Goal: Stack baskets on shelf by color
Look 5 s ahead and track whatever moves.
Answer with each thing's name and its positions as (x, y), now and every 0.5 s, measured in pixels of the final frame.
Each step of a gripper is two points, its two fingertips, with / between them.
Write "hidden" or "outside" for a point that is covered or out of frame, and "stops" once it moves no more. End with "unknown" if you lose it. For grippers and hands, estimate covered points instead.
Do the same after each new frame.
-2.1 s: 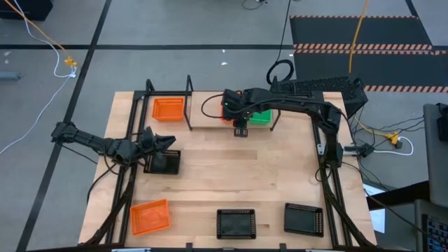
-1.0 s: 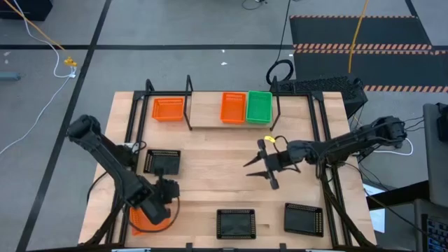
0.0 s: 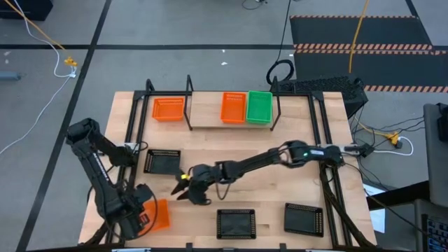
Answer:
orange plastic basket: (150, 216) (150, 216) (150, 216) (150, 216) (150, 216) (150, 211) (150, 206) (153, 202) (158, 198) (164, 194) (164, 193)
robot's left gripper: (136, 201)/(139, 207) (136, 202)/(139, 208) (137, 202)/(140, 207) (137, 203)/(141, 208) (148, 214)/(151, 220) (144, 204)/(146, 209) (143, 208)/(146, 214) (135, 228)/(136, 234) (140, 222)/(141, 229) (166, 202)/(166, 208) (169, 177)/(170, 183)
robot's right gripper: (176, 200)/(171, 195) (170, 213)/(166, 211) (175, 212)/(172, 211) (170, 210)/(168, 210) (170, 207)/(168, 207) (175, 201)/(173, 200) (186, 196)/(183, 194) (195, 174)/(194, 172) (221, 159)/(221, 157) stops

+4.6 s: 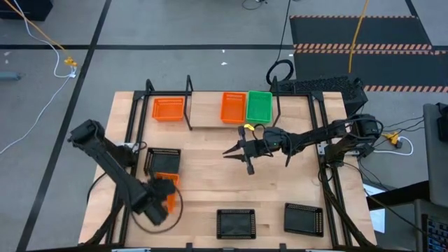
orange plastic basket: (165, 193) (163, 193) (171, 202) (171, 202) (172, 202) (182, 198) (192, 193) (199, 178) (206, 163) (213, 148) (222, 129)
robot's left gripper: (165, 184)/(166, 190) (171, 188)/(171, 194) (178, 200)/(178, 206) (181, 186)/(181, 192) (176, 181)/(176, 187) (177, 189)/(177, 190) (184, 172)/(184, 173) (195, 144)/(195, 144) (196, 139)/(197, 139) (200, 132)/(203, 137) (183, 104)/(188, 111)
robot's right gripper: (223, 157)/(222, 154) (223, 158)/(223, 156) (223, 158)/(223, 156) (223, 158)/(223, 155) (223, 158)/(223, 155) (225, 166)/(224, 164) (223, 178)/(221, 174) (223, 169)/(220, 160) (222, 162)/(219, 156) (221, 167)/(221, 167) (233, 114)/(233, 113)

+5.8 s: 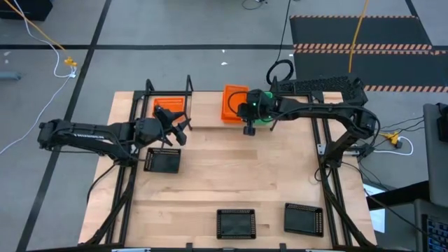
orange plastic basket: (168, 109) (168, 109) (168, 109) (168, 108) (166, 105) (165, 103) (163, 101) (159, 101) (155, 100) (156, 105) (181, 130)
robot's left gripper: (185, 112)/(191, 118) (185, 112)/(191, 118) (185, 112)/(191, 118) (173, 113)/(179, 118) (164, 111)/(169, 117) (166, 113)/(170, 119) (164, 110)/(167, 117) (163, 106)/(167, 112) (162, 110)/(163, 111) (156, 109)/(157, 109) (169, 114)/(169, 114)
robot's right gripper: (236, 115)/(236, 115) (233, 116)/(234, 110) (235, 117)/(236, 113) (237, 132)/(238, 129) (253, 151)/(253, 148) (253, 152)/(253, 149) (253, 152)/(253, 148) (253, 152)/(253, 149) (253, 152)/(253, 148) (253, 154)/(253, 151) (247, 162)/(246, 157)

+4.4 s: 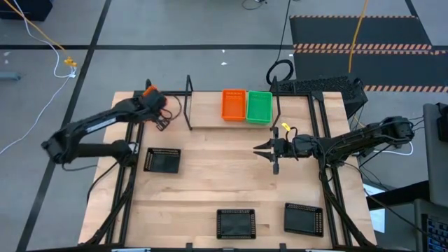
orange plastic basket: (151, 100) (176, 125) (200, 150) (219, 172) (222, 170) (222, 145) (224, 126) (229, 113) (234, 95) (234, 97) (234, 99)
robot's left gripper: (157, 111)/(157, 111) (163, 109)/(163, 110) (193, 161)/(193, 161) (210, 180)/(209, 180) (212, 177)/(212, 177) (213, 149)/(213, 155) (203, 133)/(206, 141) (200, 122)/(204, 130) (190, 109)/(196, 116) (188, 113)/(194, 120) (189, 113)/(195, 120)
robot's right gripper: (253, 152)/(253, 149) (250, 160)/(249, 156) (245, 162)/(244, 154) (237, 179)/(234, 172) (235, 183)/(232, 178) (236, 159)/(236, 159) (234, 123)/(234, 123) (237, 114)/(237, 114) (234, 112)/(234, 112) (236, 115)/(236, 114) (231, 114)/(232, 109)

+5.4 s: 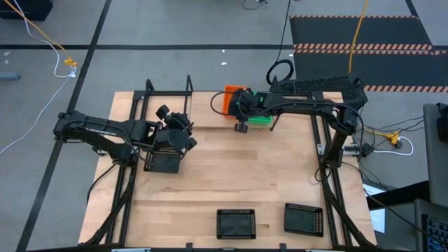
black plastic basket: (162, 160) (162, 160) (162, 160) (162, 160) (162, 160) (162, 160) (162, 160) (163, 159) (165, 158) (174, 144) (196, 111)
robot's left gripper: (187, 114)/(193, 121) (187, 114)/(193, 121) (187, 114)/(193, 121) (187, 114)/(193, 121) (187, 114)/(193, 121) (176, 115)/(183, 122) (171, 139)/(178, 143) (176, 154)/(182, 157) (183, 167)/(183, 168) (185, 127)/(185, 127) (212, 106)/(212, 107)
robot's right gripper: (234, 112)/(234, 111) (231, 120)/(231, 117) (237, 125)/(237, 124) (232, 119)/(232, 118) (235, 121)/(235, 119) (235, 115)/(236, 109) (258, 142)/(259, 137) (261, 145)/(262, 140) (261, 148)/(262, 143) (258, 150)/(258, 145) (250, 153)/(250, 147)

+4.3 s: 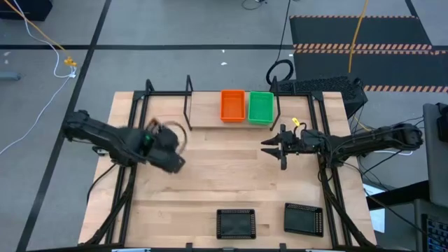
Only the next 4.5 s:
black plastic basket: (166, 157) (187, 124) (209, 91) (202, 104) stops
robot's left gripper: (176, 151)/(176, 151) (211, 109)/(211, 109) (211, 108)/(211, 108) (205, 119)/(205, 119) (203, 117)/(204, 122) (211, 150)/(210, 154) (218, 208)/(215, 210) (218, 214)/(215, 216) (223, 213)/(218, 215) (224, 202)/(224, 202)
robot's right gripper: (261, 148)/(261, 143) (252, 152)/(252, 146) (250, 154)/(250, 148) (250, 156)/(250, 150) (250, 156)/(249, 150) (248, 160)/(248, 154) (249, 165)/(248, 159) stops

